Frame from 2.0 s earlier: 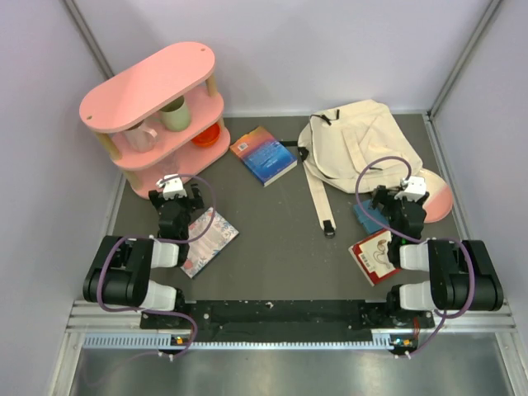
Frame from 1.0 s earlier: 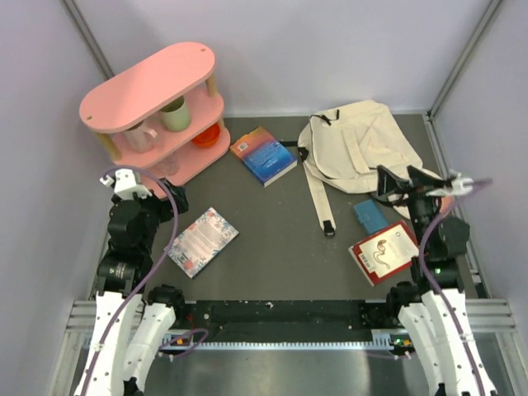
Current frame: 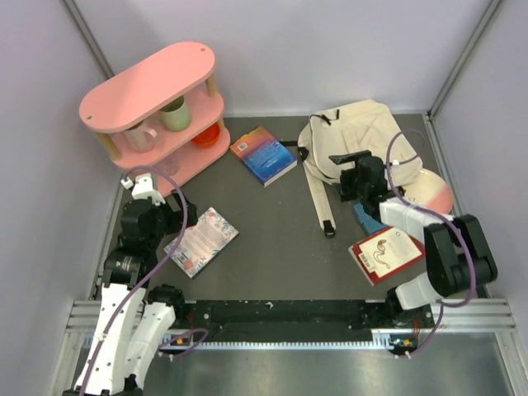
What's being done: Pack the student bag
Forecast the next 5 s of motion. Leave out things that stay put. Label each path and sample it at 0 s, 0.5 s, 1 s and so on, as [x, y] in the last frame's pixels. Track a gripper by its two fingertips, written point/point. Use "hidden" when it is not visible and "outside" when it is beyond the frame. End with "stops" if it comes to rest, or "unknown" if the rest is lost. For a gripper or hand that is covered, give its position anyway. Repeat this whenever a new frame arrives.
cream canvas backpack: [360, 147] [360, 147] [360, 147] [360, 146] [360, 146] [343, 165] [335, 190] [332, 198] [333, 197] [334, 185] [283, 203]
robot's left gripper: [167, 214]/[195, 206] [168, 214]/[195, 206] [168, 214]/[195, 206] [169, 214]/[196, 207] [171, 214]/[198, 207] [173, 211]/[200, 205] [220, 208]/[240, 205] [267, 195]/[288, 193] [286, 205]/[286, 205] [304, 191]/[304, 191] [269, 231]/[270, 232]
robot's right gripper: [331, 158]/[333, 183] [323, 158]/[324, 183] [329, 163]/[328, 187] [330, 175]/[330, 176] [343, 146]/[343, 147] [323, 168]/[324, 168] [328, 228]/[328, 228] [335, 239]/[335, 239] [335, 240]/[335, 240] [337, 234]/[337, 234] [325, 209]/[326, 209]

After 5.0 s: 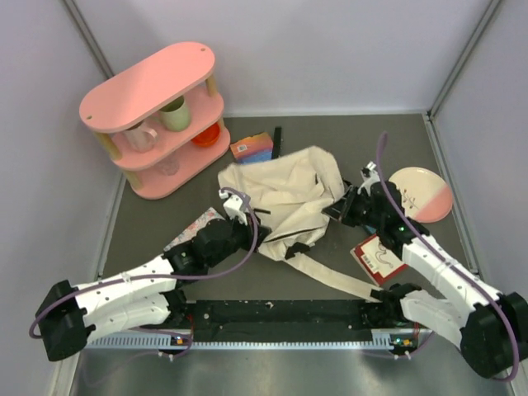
robot's left gripper: [270, 230]/[270, 230] [249, 244]/[270, 249] [213, 235]/[239, 232] [209, 235]/[235, 229] [216, 235]/[240, 229] [238, 233]/[258, 224] [242, 241]/[260, 230] [253, 234]/[262, 227] [259, 235]/[260, 234] [259, 236]/[261, 235] [260, 239]/[261, 238]
robot's right gripper: [326, 209]/[327, 209] [337, 184]/[360, 193] [303, 211]/[319, 212] [294, 239]/[304, 239] [300, 241]/[311, 241] [287, 222]/[298, 224] [274, 227]/[285, 231] [269, 234]/[278, 240] [266, 233]/[273, 240] [266, 234]/[270, 239] [269, 238]/[269, 238]

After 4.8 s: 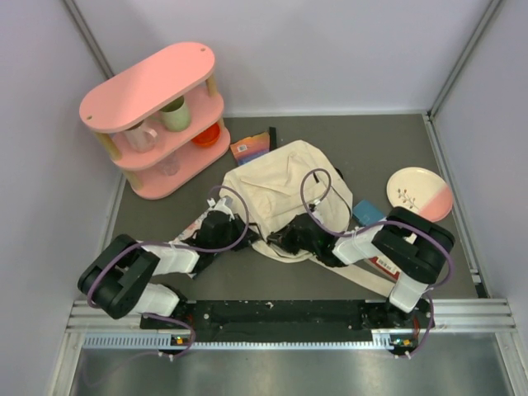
robot's left gripper: [259, 238]/[261, 237] [261, 238]/[261, 238] [259, 232]/[260, 232] [252, 230]/[252, 230] [253, 233]/[253, 233] [254, 232]/[254, 232] [254, 232]/[254, 232] [254, 233]/[254, 232] [254, 233]/[255, 233] [250, 231]/[256, 229] [242, 229]/[261, 232]
robot's right gripper: [268, 237]/[269, 238] [270, 234]/[270, 234] [276, 243]/[276, 243] [285, 246]/[285, 246] [269, 240]/[287, 235] [258, 239]/[278, 235] [265, 234]/[265, 234] [274, 240]/[274, 240] [290, 240]/[290, 240] [302, 240]/[302, 240] [305, 242]/[305, 242]

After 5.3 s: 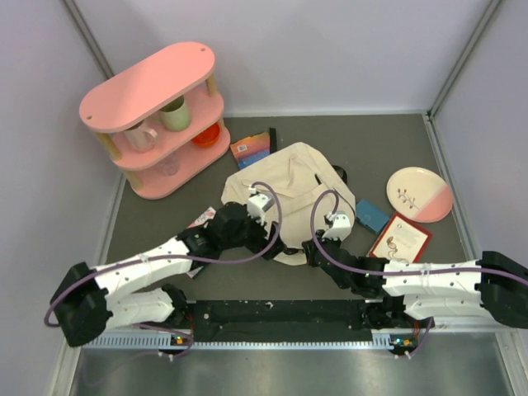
cream canvas backpack: [290, 203] [290, 203] [290, 204] [291, 205] [291, 206] [285, 208] [278, 211] stops
robot's left gripper: [267, 234]/[285, 246] [279, 234]/[293, 250] [291, 238]/[299, 249] [291, 243]/[299, 256] [298, 251]/[298, 251] [286, 248]/[286, 248] [263, 244]/[263, 244] [257, 240]/[270, 251] [273, 229]/[289, 248] [296, 235]/[310, 252] [296, 245]/[296, 245]
robot's right gripper: [304, 242]/[304, 242] [305, 242]/[305, 242] [306, 242]/[306, 242] [307, 242]/[307, 242] [307, 241]/[307, 241] [313, 233]/[313, 233] [320, 231]/[320, 231] [317, 236]/[317, 236] [308, 233]/[308, 233] [316, 232]/[316, 232] [328, 223]/[328, 223]

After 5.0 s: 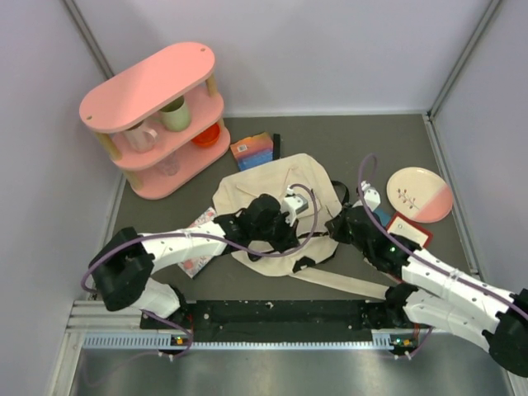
robot's left gripper: [298, 244]/[298, 244] [274, 252]/[277, 254] [283, 223]/[302, 240] [306, 248]/[319, 266] [310, 264]/[310, 264] [306, 256]/[306, 256] [302, 249]/[302, 249] [305, 250]/[305, 250] [309, 233]/[309, 233] [309, 233]/[309, 233] [295, 214]/[295, 214]
robot's right gripper: [328, 223]/[328, 223] [328, 220]/[328, 220] [324, 226]/[324, 226] [332, 239]/[332, 239] [329, 240]/[329, 240] [325, 224]/[325, 224] [323, 215]/[323, 215] [323, 201]/[345, 208] [326, 238]/[340, 246] [322, 239]/[332, 248] [326, 241]/[326, 241]

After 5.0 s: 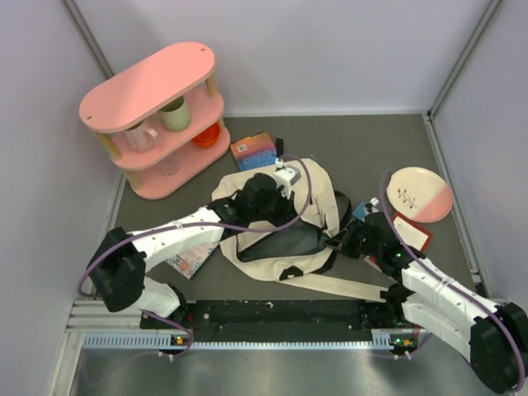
red-bordered book: [398, 247] [398, 247] [398, 247] [398, 247] [398, 247] [398, 247] [398, 247] [398, 247] [398, 247] [398, 247] [387, 237]
robot's left gripper: [297, 216]/[297, 216] [288, 206]/[288, 206] [300, 217]/[315, 231] [322, 221]/[335, 242] [313, 228]/[326, 247] [311, 222]/[311, 222] [296, 197]/[296, 197] [294, 190]/[313, 204] [308, 184]/[327, 198] [353, 219]/[368, 233] [357, 229]/[372, 241]
robot's right gripper: [326, 243]/[326, 243] [324, 230]/[324, 230] [328, 238]/[328, 238] [329, 238]/[329, 238] [331, 239]/[331, 239] [334, 242]/[334, 242] [331, 238]/[331, 238] [335, 213]/[355, 225] [390, 213]/[409, 237] [408, 238]/[421, 267] [388, 243]/[403, 267]

